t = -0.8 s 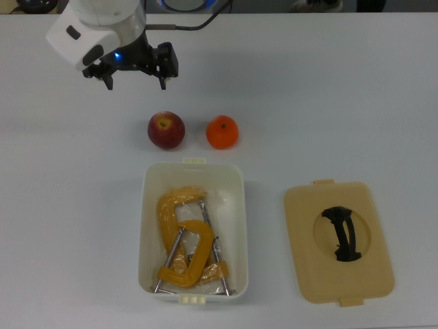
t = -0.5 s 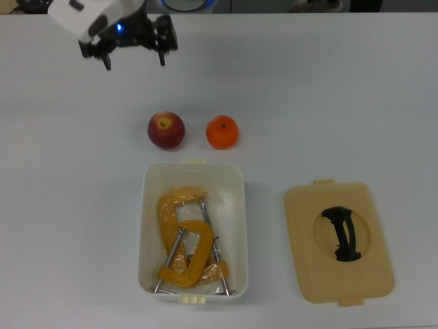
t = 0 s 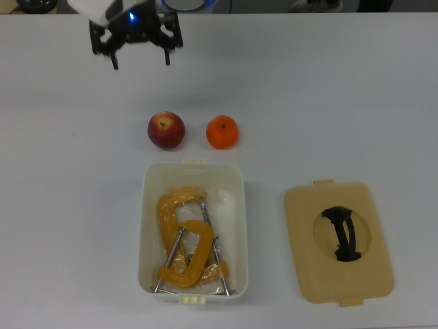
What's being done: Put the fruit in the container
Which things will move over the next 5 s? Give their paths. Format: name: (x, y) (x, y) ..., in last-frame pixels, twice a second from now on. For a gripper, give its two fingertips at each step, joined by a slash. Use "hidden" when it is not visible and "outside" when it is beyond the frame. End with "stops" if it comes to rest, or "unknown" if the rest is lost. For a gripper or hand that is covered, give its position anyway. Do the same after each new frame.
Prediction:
red apple: (166, 130) (166, 130) (165, 131) (167, 134) (174, 135) (180, 149) (182, 185) (182, 202) stops
gripper: (119, 66)/(166, 62) (150, 116)/(191, 109) (146, 127)/(184, 120) (151, 131)/(183, 126) (152, 120)/(190, 117) (159, 151)/(202, 152) (158, 146)/(207, 148) (164, 89)/(208, 81) (197, 116)/(234, 104) (200, 132)/(233, 121) (204, 133)/(230, 124)

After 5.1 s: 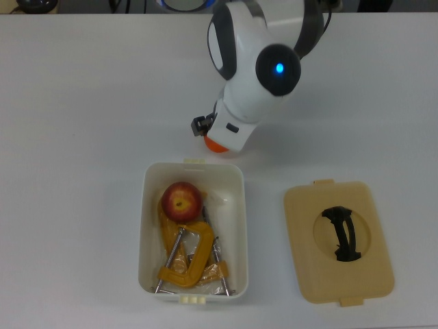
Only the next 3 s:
orange: (220, 136) (198, 160) (206, 189) (224, 209) stops
gripper: (204, 133)/(231, 124) (184, 139)/(221, 134) (171, 163)/(215, 163) (137, 82)/(187, 82) (112, 68)/(163, 69) (116, 71)/(167, 70) (119, 71)/(169, 71)

